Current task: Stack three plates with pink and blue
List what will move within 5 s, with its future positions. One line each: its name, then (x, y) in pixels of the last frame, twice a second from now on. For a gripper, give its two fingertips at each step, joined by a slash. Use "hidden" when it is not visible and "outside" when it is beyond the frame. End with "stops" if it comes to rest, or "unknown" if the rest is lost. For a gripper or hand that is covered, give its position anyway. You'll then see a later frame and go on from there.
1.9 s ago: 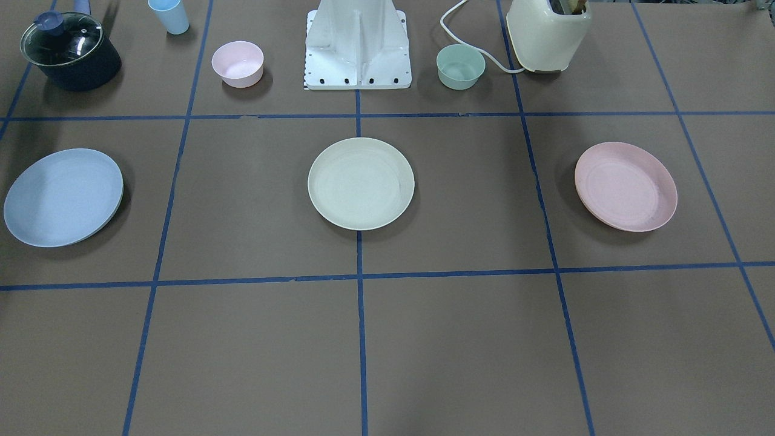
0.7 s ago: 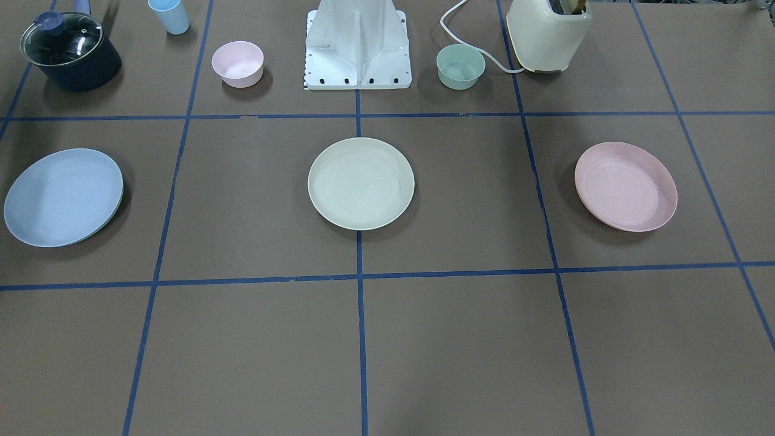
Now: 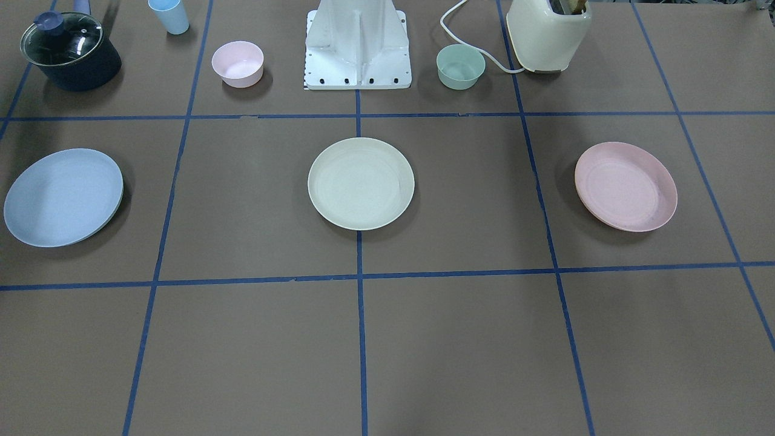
robot's left gripper: outside outside outside outside outside outside outside/(770, 167) (759, 187)/(721, 177) (713, 189)/(677, 176) (699, 187)/(665, 175) (695, 188)/(661, 177)

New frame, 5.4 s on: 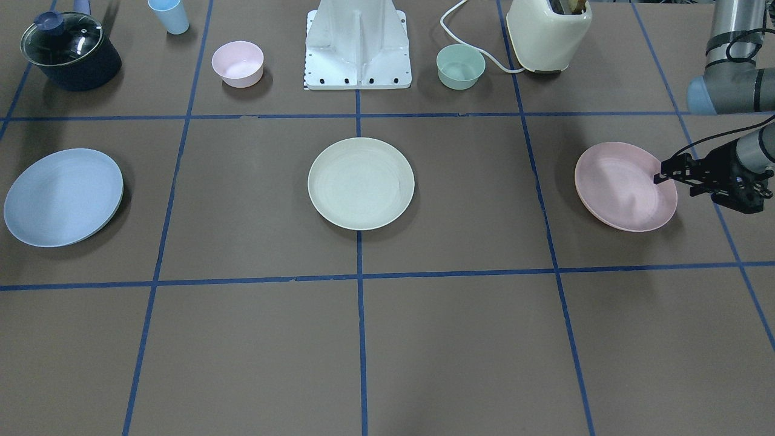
pink plate: (626, 187) (624, 186) (611, 184) (576, 178) (501, 165) (437, 156) (398, 155) (383, 160) (368, 166) (363, 170) (361, 174)
robot's left gripper: (688, 192)/(655, 180) (677, 194)/(651, 184) (661, 190)/(659, 190) (639, 182)/(637, 181) (567, 167)/(566, 166) (477, 156)/(475, 156) (442, 152)/(441, 152) (424, 161)/(422, 160) (416, 167)/(415, 167) (412, 166)/(411, 166) (412, 166)/(406, 165)

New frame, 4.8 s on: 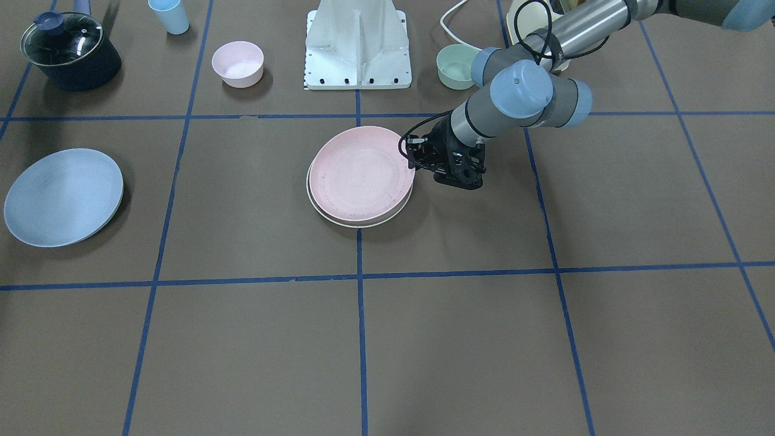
blue plate: (63, 197) (63, 197) (63, 197) (63, 197) (63, 197) (63, 197) (67, 197) (96, 194) (126, 191) (194, 183) (303, 171)
robot's left gripper: (412, 166)/(409, 166) (418, 166)/(399, 160) (433, 170)/(407, 161) (436, 172)/(410, 163) (438, 173)/(411, 164) (438, 174)/(412, 164) (439, 174)/(412, 164) (439, 173)/(412, 163) (447, 174)/(420, 164) (484, 177)/(458, 166) (531, 188)/(505, 176)
robot's right gripper: outside outside outside (19, 200)/outside (30, 199)/outside (33, 200)/outside (25, 205)/(14, 207) (27, 204)/(23, 205) (53, 193)/(51, 193) (150, 188)/(148, 189) (257, 168)/(255, 168)

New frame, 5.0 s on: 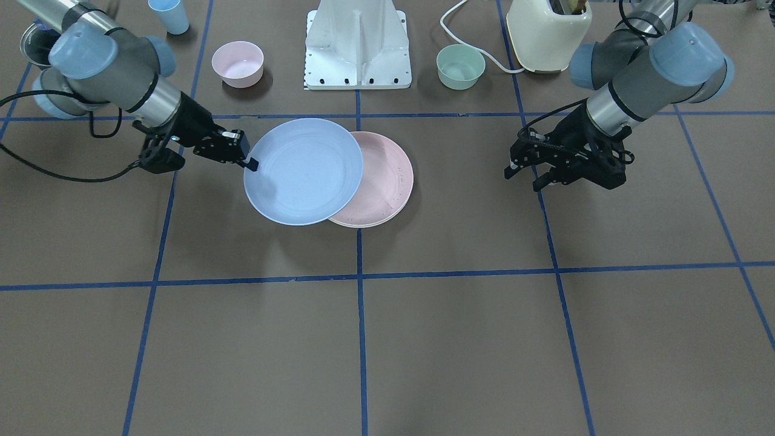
blue plate: (303, 171) (338, 167) (364, 166) (362, 172) stops
robot's left gripper: (531, 188)/(505, 176) (538, 190)/(511, 178) (539, 190)/(512, 178) (539, 190)/(512, 179) (539, 191)/(512, 179) (550, 192)/(523, 180) (610, 198)/(582, 184) (687, 195)/(656, 181) (772, 190)/(735, 177) outside/(762, 169) outside/(762, 164)
robot's right gripper: (256, 168)/(254, 169) (313, 158)/(311, 158) (319, 157)/(317, 157) (315, 159)/(313, 159) (320, 159)/(305, 159) (299, 172)/(266, 170) (222, 193)/(186, 192) (110, 196)/(68, 201) (2, 200)/outside outside outside

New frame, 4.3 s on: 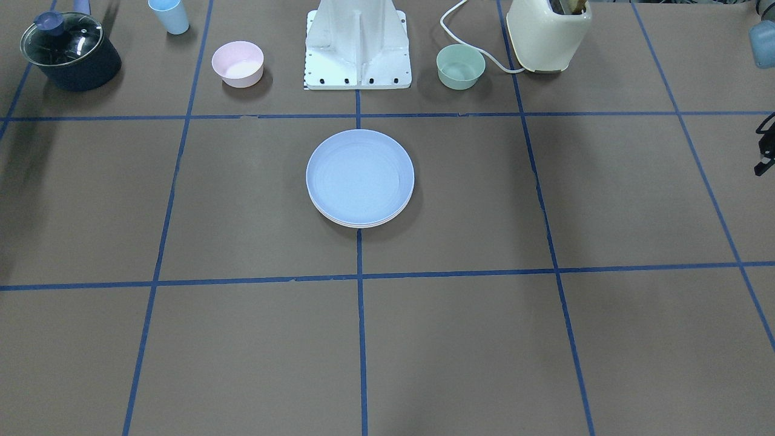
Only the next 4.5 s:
robot's left gripper: outside/(757, 174) outside/(764, 168) outside/(761, 163) outside outside outside outside outside stops

